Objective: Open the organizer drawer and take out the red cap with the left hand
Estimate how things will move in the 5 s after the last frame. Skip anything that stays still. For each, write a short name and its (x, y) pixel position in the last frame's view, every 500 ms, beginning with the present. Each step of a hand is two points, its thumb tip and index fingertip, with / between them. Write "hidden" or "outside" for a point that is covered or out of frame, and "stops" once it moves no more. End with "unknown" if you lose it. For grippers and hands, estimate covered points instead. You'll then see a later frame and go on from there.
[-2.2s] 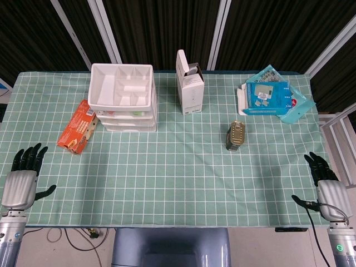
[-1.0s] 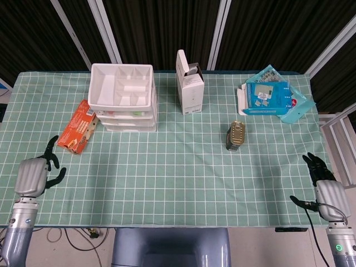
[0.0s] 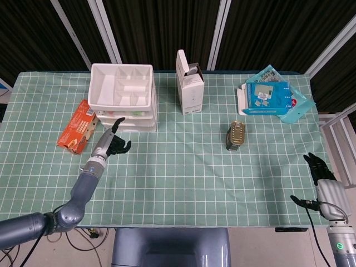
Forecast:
red cap: (111, 113) (111, 113) (111, 113) (111, 112) (112, 112) (114, 113) (116, 114) (117, 116) stops
left robot hand: (130, 142)/(124, 118) (134, 137)/(128, 116) (137, 134)/(132, 115) (137, 133)/(133, 115) (138, 134)/(133, 115) (139, 136)/(136, 116) (140, 138)/(138, 119) (141, 142)/(139, 122) (136, 146)/(135, 127) (133, 145)/(136, 123) (119, 137)/(122, 116)

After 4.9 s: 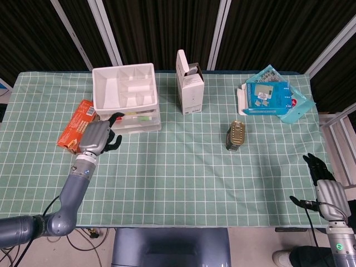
red cap: (117, 117) (117, 117) (119, 126) (122, 139) (123, 141) stops
clear plastic drawer: (128, 106) (128, 106) (130, 113) (132, 125) (133, 128) stops
left robot hand: (120, 136)/(123, 115) (116, 138)/(117, 119) (119, 144)/(122, 126) (121, 156)/(125, 140) (122, 154)/(126, 137) (120, 149)/(126, 130) (117, 143)/(128, 125) (115, 141)/(127, 126) (117, 144)/(127, 130) (119, 144)/(129, 132) (120, 145)/(130, 134)

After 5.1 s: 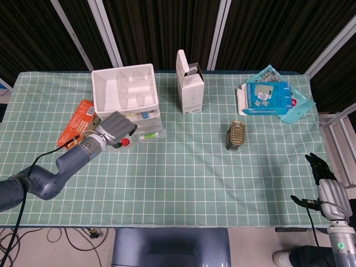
red cap: (125, 142) (125, 142) (124, 142) (125, 143) (125, 140) (126, 135) (129, 142) (128, 168) (122, 191) (119, 195) (118, 196)
left robot hand: (121, 145)/(130, 135) (121, 145)/(127, 138) (120, 145)/(125, 139) (120, 145)/(126, 139) (120, 142)/(126, 137) (121, 137)/(127, 131) (123, 144)/(130, 138) (122, 169)/(129, 164) (117, 191)/(123, 186) (114, 195)/(121, 191) (111, 190)/(125, 175)

